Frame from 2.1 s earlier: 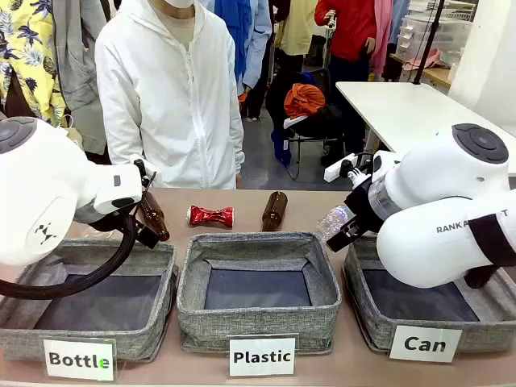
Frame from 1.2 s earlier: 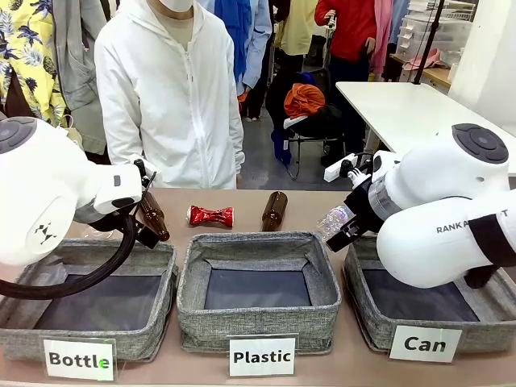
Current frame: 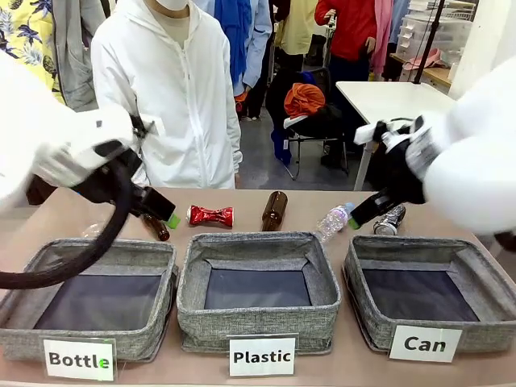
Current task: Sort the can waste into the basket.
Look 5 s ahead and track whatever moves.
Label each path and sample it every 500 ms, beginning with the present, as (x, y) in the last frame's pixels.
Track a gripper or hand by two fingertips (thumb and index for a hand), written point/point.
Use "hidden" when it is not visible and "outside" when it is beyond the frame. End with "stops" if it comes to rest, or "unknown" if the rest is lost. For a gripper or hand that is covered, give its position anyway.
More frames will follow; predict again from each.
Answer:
large clear plastic bottle: (87, 196) (87, 196) (87, 196) (87, 196) (87, 196) (87, 196) (91, 191) (109, 166) (186, 195) (247, 252) (252, 265)
hand on the left: outside outside outside outside (154, 173)/(146, 180) (92, 140)/(71, 147) (116, 188)/(69, 189) (137, 166)/(96, 140) (201, 195)/(173, 186) (256, 241)/(243, 262) (239, 224)/(233, 236)
robot's left gripper: (174, 225)/(142, 212) (83, 171)/(78, 177) outside outside outside stops
robot's right gripper: (381, 210)/(350, 225) (445, 189)/(424, 175) outside outside outside outside/(485, 160) (464, 179)/(419, 182) (464, 174)/(419, 178) (454, 201)/(413, 200) (432, 214)/(396, 209) (421, 225)/(386, 215)

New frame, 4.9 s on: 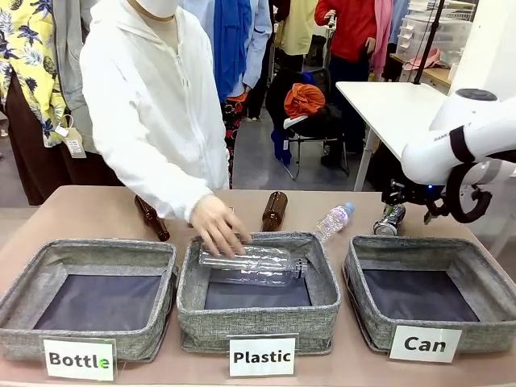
crushed black can: (389, 219) (389, 219) (389, 219) (390, 220) (395, 221) (396, 221) (408, 190) (419, 185) (447, 231) (459, 252) (437, 295)
brown glass bottle: (273, 214) (273, 214) (273, 214) (273, 214) (273, 214) (273, 214) (273, 214) (273, 214) (273, 214) (267, 205) (229, 156)
hand on the left: (250, 239)/(244, 253) (194, 160)/(192, 167) outside outside outside outside outside (187, 186)/(180, 192) (186, 185)/(179, 191) (187, 178)/(181, 186) (205, 143)/(209, 162)
hand on the right: outside (231, 186)/(233, 192) (233, 187)/(235, 192) (237, 187)/(241, 191) (238, 189)/(241, 193) (245, 189)/(248, 194) (247, 189)/(250, 194) (253, 187)/(261, 190) (266, 189)/(279, 188) (258, 198)/(274, 202) (223, 147)/(231, 165)
robot's right gripper: (424, 223)/(388, 214) (418, 227)/(383, 214) (414, 225)/(380, 213) (409, 230)/(382, 222) (398, 229)/(391, 227) (402, 229)/(387, 225) (411, 193)/(398, 190) (415, 187)/(401, 189) (453, 241)/(456, 251) (460, 241)/(471, 255) (454, 236)/(471, 258)

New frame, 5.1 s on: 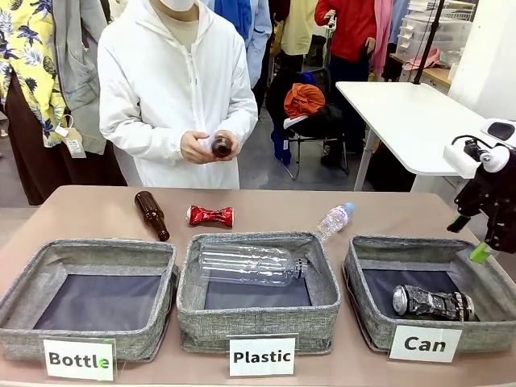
brown glass bottle: (222, 147) (175, 180) (123, 235) (111, 294) (106, 293) (101, 295) (92, 299) (76, 305) (67, 310) stops
hand on the left: (208, 135)/(214, 157) (174, 166)/(167, 189) (126, 216)/(101, 240) (112, 272)/(89, 298) (177, 156)/(173, 168) (194, 154)/(194, 164) (204, 152)/(206, 161) (204, 150)/(206, 159) (197, 157)/(197, 166) (181, 177)/(175, 187) (164, 198)/(153, 209)
hand on the right: (216, 137)/(223, 158) (214, 144)/(219, 160) (225, 158)/(231, 162) (227, 155)/(231, 159) (218, 159)/(224, 162) (213, 161)/(218, 165) (211, 163)/(215, 167) (213, 162)/(216, 167) (215, 162)/(218, 167) (219, 162)/(223, 166) (223, 161)/(227, 165)
robot's left gripper: outside outside outside outside outside outside outside outside outside (41, 146)/(23, 172) (24, 137)/outside
robot's right gripper: (454, 234)/(472, 258) (447, 222)/(463, 249) (435, 192)/(428, 181) (428, 186)/(418, 159) (429, 187)/(419, 163) stops

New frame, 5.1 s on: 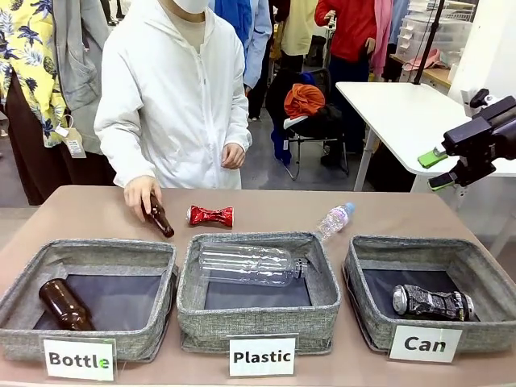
brown glass bottle: (155, 212) (143, 238) (131, 263) (119, 289) (108, 292) (100, 295) stops
small water bottle with blue cap: (334, 222) (334, 222) (334, 222) (334, 222) (334, 222) (334, 222) (334, 222) (334, 222) (334, 222) (329, 216) (306, 212)
hand on the left: (160, 202)/(148, 213) (153, 207)/(142, 222) (146, 212)/(135, 231) (139, 218)/(129, 240) (173, 182)/(169, 197) (199, 154)/(202, 162) (201, 155)/(203, 163) (204, 156)/(206, 164) (201, 156)/(202, 164) (199, 158)/(200, 166) (195, 159)/(197, 167)
hand on the right: (223, 161)/(227, 165) (221, 162)/(225, 166) (219, 162)/(223, 166) (216, 162)/(220, 166) (209, 164)/(213, 168) (204, 165)/(208, 170) (207, 166)/(210, 171) (220, 167)/(224, 171) (292, 195)/(311, 193) (312, 209)/(337, 209) (299, 209)/(321, 213)
robot's left gripper: outside outside outside outside outside (72, 164)/(44, 185) (151, 201)/(118, 205) (159, 207)/(126, 211) (172, 209)/(145, 206) (178, 187)/(169, 169) (195, 187)/(200, 166)

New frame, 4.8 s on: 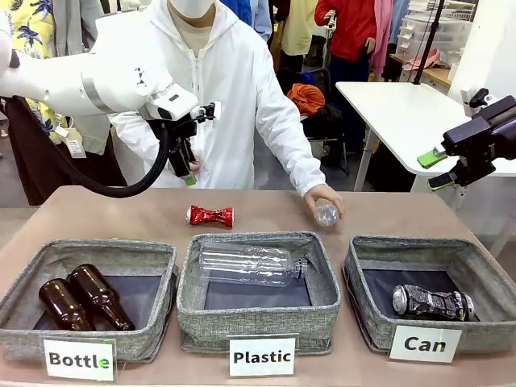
small water bottle with blue cap: (326, 212) (277, 212) (256, 291) (253, 294) (251, 297) stops
hand on the left: (198, 160)/(199, 167) (192, 159)/(193, 168) (185, 161)/(186, 170) (187, 156)/(190, 164) (190, 150)/(193, 159) (194, 149)/(197, 156) (194, 150)/(197, 157) (196, 152)/(198, 159) outside outside outside
hand on the right: (315, 215)/(342, 217) (275, 199)/(289, 208) (241, 229)/(260, 245) outside outside outside outside outside outside outside outside
robot's left gripper: (192, 183)/(193, 162) (185, 194)/(190, 175) (104, 198)/(116, 169) (54, 240)/(69, 203) (94, 220)/(110, 187) (164, 190)/(173, 171) (204, 201)/(206, 185) (217, 217)/(220, 199) (210, 234)/(212, 214) (210, 231)/(212, 218) (210, 228)/(212, 219)

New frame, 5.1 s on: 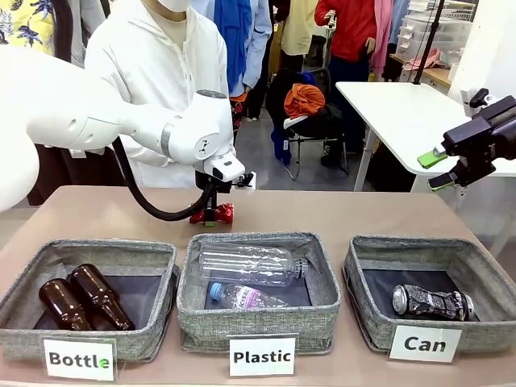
crushed black can: (433, 303) (433, 303) (433, 303) (433, 303) (433, 303) (433, 303) (433, 303) (436, 306) (438, 310) stops
crushed red can: (210, 214) (202, 190) (179, 201) (176, 206) (259, 187) (346, 184) (447, 246) (430, 259) (413, 273) stops
robot's left gripper: (210, 226)/(211, 219) (204, 203)/(204, 198) (179, 188)/(179, 184) (165, 225)/(167, 218) (190, 215)/(191, 207) (341, 191)/(341, 184) (442, 255)/(444, 247) (431, 277)/(438, 260) (426, 269)/(436, 245) (424, 258)/(434, 226) (400, 249)/(402, 226)
robot's right gripper: (430, 187)/(420, 163) (430, 187)/(420, 163) (430, 187)/(420, 163) (430, 187)/(420, 163) (446, 188)/(433, 165) outside outside outside outside outside outside

